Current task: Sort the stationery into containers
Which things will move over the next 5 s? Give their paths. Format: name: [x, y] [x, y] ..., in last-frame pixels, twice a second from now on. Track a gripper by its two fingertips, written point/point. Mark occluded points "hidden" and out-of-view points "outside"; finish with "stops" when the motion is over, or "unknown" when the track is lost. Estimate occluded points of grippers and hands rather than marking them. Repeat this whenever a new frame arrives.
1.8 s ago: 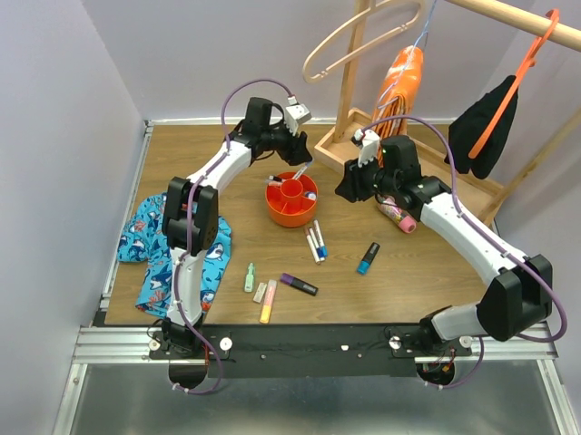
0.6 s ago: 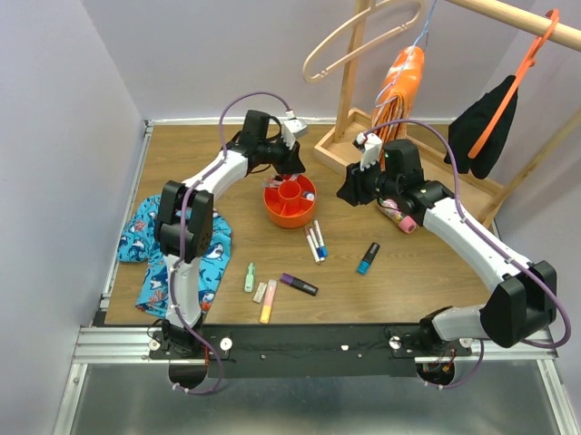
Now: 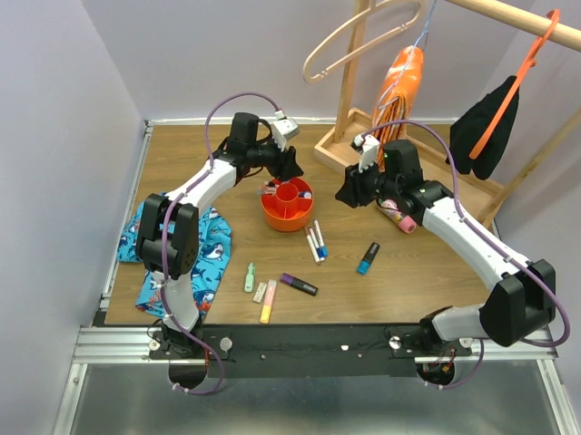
white marker with light blue cap: [320, 238] [320, 238] [320, 238] [320, 238] [321, 239] [321, 239] [326, 248] [308, 214] [290, 181] [278, 162] [272, 170]
robot's left gripper: [294, 161]/[302, 172] [239, 143]/[254, 154] [214, 173]/[230, 181] [205, 178]/[221, 185] [200, 178]/[217, 184] [200, 178]/[217, 184] [201, 178]/[220, 185] [209, 176]/[231, 183] [212, 179]/[233, 184] stops
robot's right gripper: [336, 196]/[343, 191] [325, 237]/[325, 228] [335, 245]/[327, 237] [321, 243]/[312, 237] [325, 244]/[318, 240] [327, 246]/[321, 243] [332, 254]/[332, 254] [306, 224]/[306, 224] [285, 166]/[285, 166] [274, 155]/[274, 155] [264, 163]/[264, 163]

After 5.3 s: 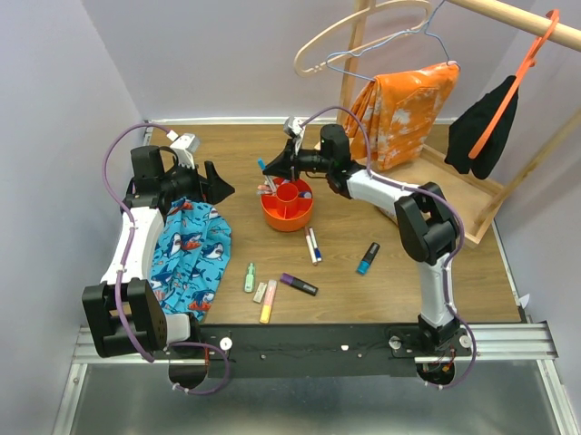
white marker with light blue cap: [268, 176] [273, 186] [276, 189] [277, 187] stops
white marker with dark blue cap: [315, 245] [315, 245] [315, 245] [315, 245] [317, 244] [320, 242] [323, 239] [325, 239] [331, 253] stops
robot's left gripper: [212, 182]/[233, 188] [212, 183]/[232, 188] [211, 185]/[232, 191] [211, 189]/[233, 195] [203, 194]/[227, 198] [200, 195]/[225, 199] [200, 195]/[225, 199] [201, 195]/[225, 199] [248, 213]/[261, 237] [278, 247]/[279, 269] [323, 253]/[319, 266]
robot's right gripper: [264, 170]/[264, 170] [266, 182]/[268, 177] [282, 182]/[285, 173] [325, 249]/[326, 242] [318, 249]/[322, 244] [315, 252]/[319, 246] [328, 245]/[331, 238] [335, 246]/[338, 239] [344, 257]/[344, 254] [344, 249]/[346, 238] [355, 206]/[363, 196]

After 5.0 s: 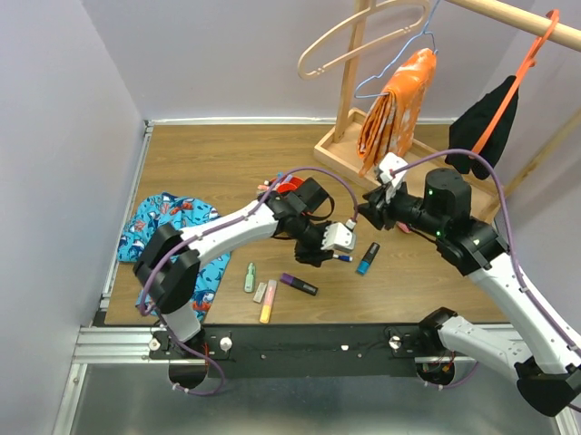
white marker with dark blue cap: [333, 256] [333, 256] [333, 256] [331, 256] [300, 170] [286, 162] [281, 166] [278, 180] [277, 185] stops
robot's left gripper: [323, 252]/[319, 266] [345, 244]/[343, 258] [347, 253]/[345, 263] [344, 258]/[344, 258] [315, 164]/[315, 164] [293, 148]/[293, 148] [284, 150]/[284, 150] [281, 169]/[281, 169] [276, 171]/[279, 174] [263, 137]/[268, 147] [224, 165]/[239, 176]
robot's right gripper: [355, 206]/[363, 196] [365, 176]/[375, 167] [368, 172]/[378, 164] [367, 170]/[377, 162] [360, 159]/[370, 152] [350, 155]/[359, 148] [351, 141]/[360, 134] [345, 148]/[354, 141] [343, 148]/[352, 141] [335, 171]/[342, 166] [310, 236]/[317, 232]

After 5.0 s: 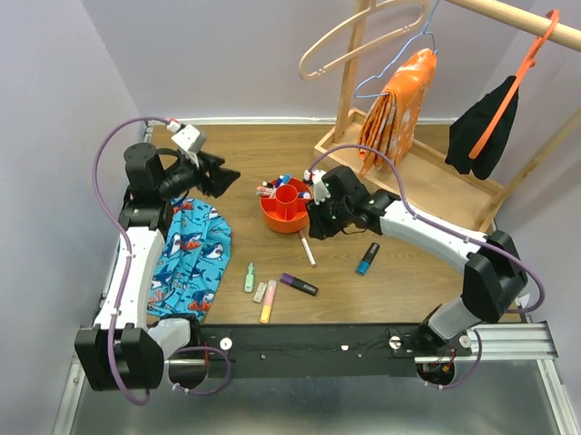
white marker with brown cap: [307, 249] [307, 249] [307, 249] [311, 250] [319, 256] [322, 259] [300, 220] [264, 175] [267, 169] [266, 171] [265, 179]
robot's left gripper: [225, 159]/[240, 171] [213, 201]/[231, 210] [209, 207]/[228, 217] [208, 207]/[228, 216] [209, 207]/[228, 216] [209, 206]/[229, 215] [211, 206]/[230, 215] [223, 205]/[240, 215] [227, 182]/[240, 189] [237, 163]/[238, 163] [251, 162]/[251, 162]
robot's right gripper: [310, 233]/[316, 230] [305, 244]/[315, 240] [304, 244]/[314, 240] [311, 249]/[315, 247] [316, 255]/[325, 249] [315, 250]/[317, 249] [298, 222]/[298, 222] [262, 165]/[262, 165] [263, 159]/[263, 159] [262, 162]/[262, 162] [261, 170]/[261, 170]

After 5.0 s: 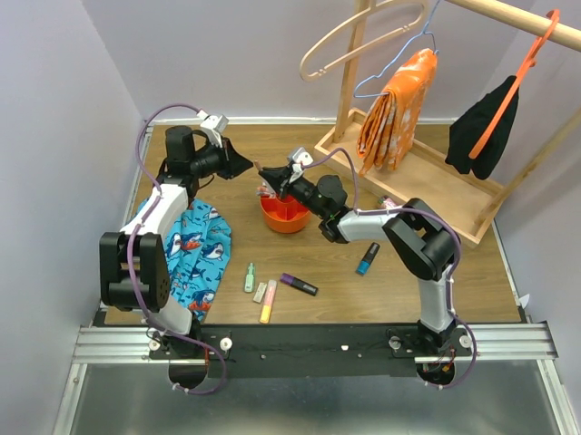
white marker with brown cap: [265, 179] [268, 181] [270, 182] [272, 185] [272, 188] [273, 189] [278, 186] stops
black highlighter with blue cap: [368, 258] [368, 258] [368, 258] [368, 258] [368, 258] [368, 258] [368, 258] hidden hidden hidden [302, 197]
robot's left gripper: [251, 162]/[251, 162] [259, 163]/[259, 163] [262, 164]/[262, 164] [268, 166]/[268, 166] [267, 167]/[267, 167] [260, 158]/[265, 161] [244, 146]/[257, 155] [237, 182]/[253, 198] [242, 198]/[257, 217] [233, 194]/[249, 211] [232, 197]/[249, 212]
robot's right gripper: [261, 170]/[261, 170] [262, 173]/[262, 173] [264, 171]/[264, 171] [264, 178]/[268, 174] [266, 179]/[268, 178] [264, 186]/[272, 177] [277, 168]/[288, 157] [342, 252]/[341, 235] [369, 272]/[359, 259] [364, 270]/[361, 266] [308, 201]/[308, 199]

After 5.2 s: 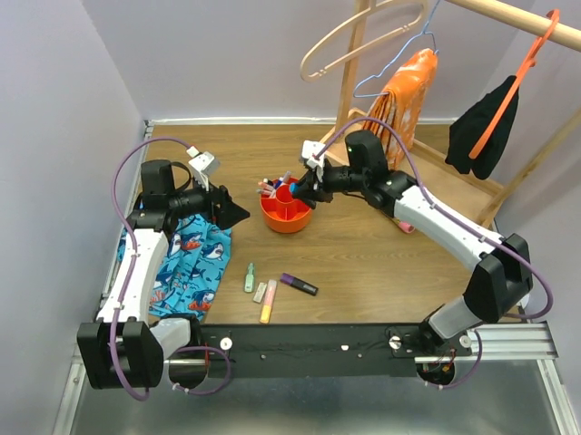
black highlighter with blue cap: [302, 197] [290, 190] [291, 196] [296, 203] [298, 205] stops
black highlighter with purple cap: [299, 284] [299, 284] [299, 284] [299, 284] [299, 284] [299, 284] [298, 283] [297, 283] [290, 292] [286, 296] [286, 296]
robot's left gripper: [232, 198]/[249, 212] [232, 198]/[249, 210] [230, 193]/[247, 204] [229, 192]/[246, 203] [229, 191]/[246, 202] [227, 189]/[245, 202] [212, 190]/[235, 200] [206, 199]/[231, 209] stops
robot's right gripper: [294, 191]/[294, 188] [284, 182]/[285, 180] [287, 189]/[288, 186] [291, 195]/[293, 192] [294, 194]/[299, 186] [301, 210]/[307, 199] [298, 276]/[302, 262] [285, 285]/[289, 268] [277, 274]/[277, 273] [278, 262]/[285, 245] [289, 263]/[303, 255]

